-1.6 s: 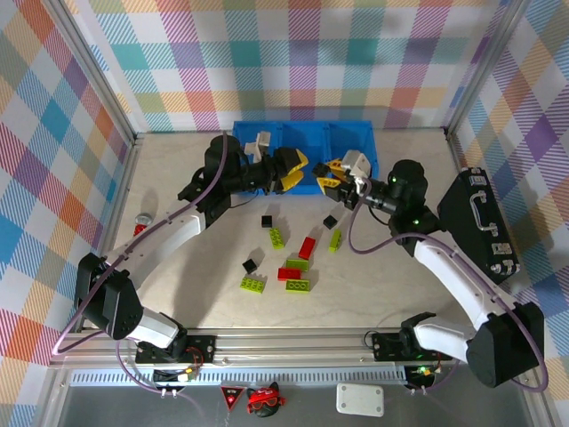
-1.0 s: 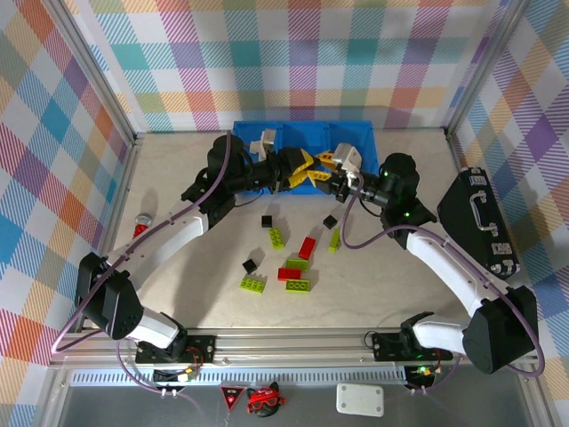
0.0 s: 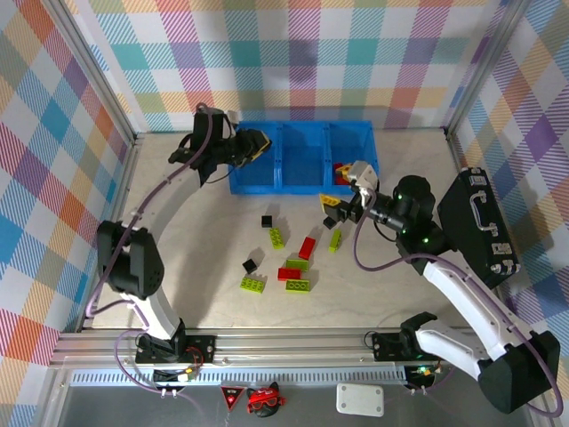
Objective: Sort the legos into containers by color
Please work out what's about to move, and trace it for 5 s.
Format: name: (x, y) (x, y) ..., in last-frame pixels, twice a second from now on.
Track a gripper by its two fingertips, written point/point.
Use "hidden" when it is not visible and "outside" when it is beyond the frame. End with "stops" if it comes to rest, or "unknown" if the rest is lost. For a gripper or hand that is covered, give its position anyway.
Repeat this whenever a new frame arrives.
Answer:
green lego brick: (335, 240) (335, 240) (335, 240) (335, 240) (335, 240) (335, 240) (333, 238) (318, 201) (306, 176) stops
robot's left gripper: (264, 147)/(267, 142) (252, 169)/(259, 166) (245, 161)/(257, 156) (224, 187)/(237, 183) (212, 193)/(227, 191) (209, 199)/(223, 197) (208, 199)/(223, 197) stops
robot's right gripper: (320, 195)/(336, 173) (325, 203)/(341, 181) (322, 201)/(339, 184) (326, 211)/(341, 210) (332, 233)/(346, 236) (330, 241)/(341, 244) (331, 238)/(337, 240) (318, 201)/(324, 202) (303, 174)/(308, 174) (305, 170)/(310, 170) (300, 174)/(307, 175)

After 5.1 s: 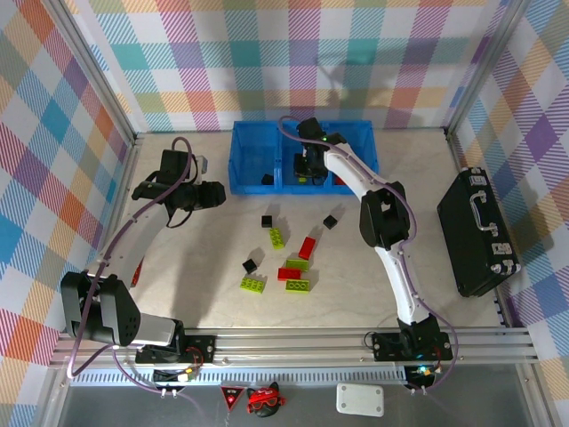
green lego brick: (276, 238) (276, 238) (276, 238) (276, 238) (276, 238) (277, 238) (277, 222) (277, 206) (300, 176) (305, 176) (306, 177)
robot's left gripper: (206, 197)/(220, 195) (211, 205)/(225, 200) (211, 234)/(225, 228) (194, 225)/(208, 219) (190, 212)/(206, 207) (190, 209)/(205, 205) (190, 209)/(205, 205) (190, 210)/(206, 205) (192, 210)/(207, 205) (193, 212)/(208, 208) (199, 213)/(213, 207)
robot's right gripper: (299, 174)/(307, 175) (296, 170)/(308, 171) (284, 190)/(296, 188) (269, 234)/(282, 231) (272, 241)/(286, 237) (269, 241)/(283, 238) (272, 241)/(281, 238) (271, 212)/(280, 210) (295, 177)/(304, 177) (304, 177)/(312, 176) (300, 174)/(314, 174)

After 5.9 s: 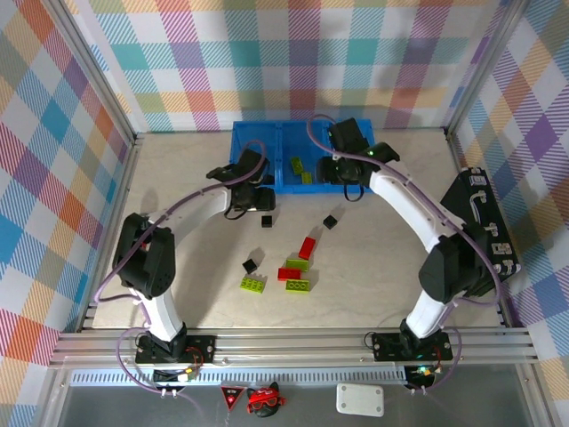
black lego brick: (267, 222) (267, 222) (267, 222) (267, 222) hidden hidden hidden hidden (255, 178) stops
robot's left gripper: (249, 204)/(268, 204) (258, 216)/(277, 216) (262, 220)/(272, 220) (263, 219)/(271, 219) (263, 203)/(271, 203) (251, 180)/(259, 179) (252, 170)/(259, 170) (249, 175)/(261, 174) (246, 176)/(259, 175) (236, 186)/(249, 185) (220, 199)/(234, 197)
robot's right gripper: (323, 173)/(340, 173) (345, 199)/(362, 201) (347, 202)/(363, 204) (347, 201)/(364, 203) (348, 201)/(365, 203) (349, 202)/(366, 204) (351, 204)/(367, 206) (351, 204)/(368, 206) (348, 204)/(364, 206) (336, 212)/(351, 214) (323, 228)/(338, 230)

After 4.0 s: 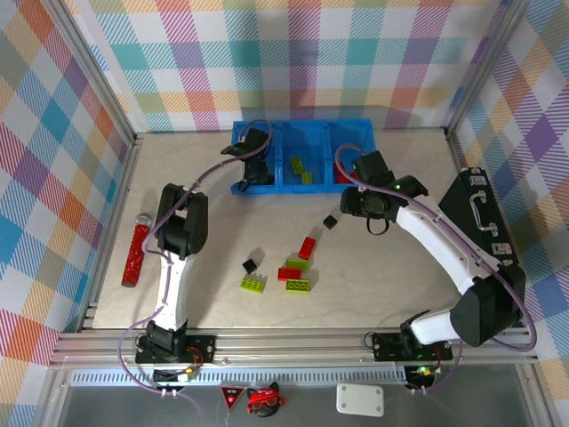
red lego brick: (307, 248) (307, 248) (307, 248) (307, 248) (307, 248) (307, 248) (307, 248) (312, 244) (324, 234) (345, 207) (347, 179)
robot's left gripper: (246, 176)/(258, 175) (236, 186)/(249, 185) (220, 199)/(234, 197) (214, 204)/(230, 202) (215, 203)/(230, 201) (215, 203)/(230, 200) (215, 203)/(230, 200) (219, 205)/(234, 203) stops
robot's right gripper: (348, 204)/(364, 206) (335, 212)/(350, 214) (323, 228)/(338, 230) (308, 238)/(326, 242) (302, 238)/(319, 244) (301, 245)/(316, 250) (302, 247)/(314, 251) (307, 241)/(318, 244) (319, 232)/(329, 234) (342, 209)/(352, 210) (344, 175)/(353, 174)

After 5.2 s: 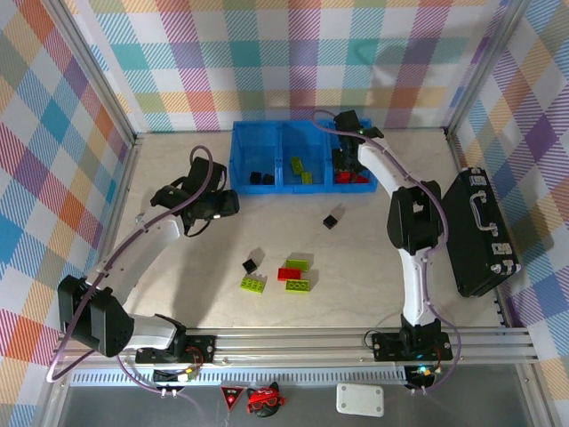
red lego brick: (345, 170) (355, 162) (351, 160) (349, 164) stops
robot's left gripper: (217, 206)/(232, 203) (213, 207)/(229, 205) (212, 210)/(227, 207) (212, 212)/(228, 210) (214, 211)/(230, 209) (225, 227)/(241, 226) (233, 255)/(250, 254) (240, 263)/(258, 260) (241, 269)/(259, 266) (242, 271)/(255, 268) (243, 270)/(253, 269)
robot's right gripper: (343, 167)/(352, 167) (351, 160)/(360, 159) (346, 157)/(356, 157) (345, 163)/(356, 162) (348, 157)/(362, 157) (346, 178)/(362, 179) (344, 210)/(359, 211) (342, 212)/(358, 214) stops

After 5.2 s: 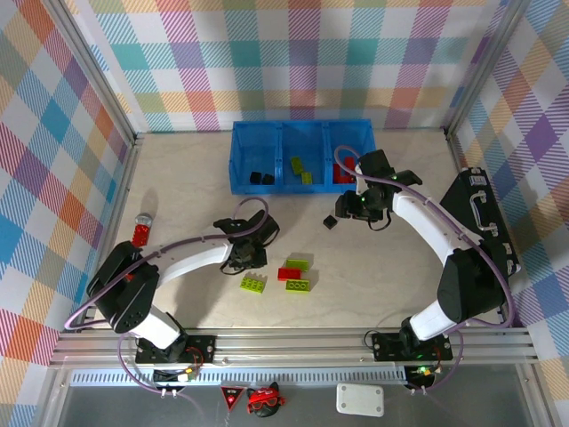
robot's left gripper: (245, 261)/(254, 260) (245, 214)/(253, 213) (254, 176)/(262, 175) (256, 166)/(263, 166) (251, 167)/(258, 166) (250, 164)/(260, 163) (248, 152)/(261, 151) (247, 143)/(260, 141) (246, 163)/(259, 161) (232, 192)/(245, 189) (224, 219)/(236, 215)
robot's right gripper: (340, 214)/(355, 216) (340, 212)/(356, 214) (343, 210)/(359, 213) (345, 213)/(361, 216) (351, 216)/(367, 220) (351, 217)/(367, 221) (348, 217)/(364, 220) (338, 217)/(354, 220) (334, 217)/(350, 219) (333, 221)/(348, 223) (324, 221)/(340, 221)

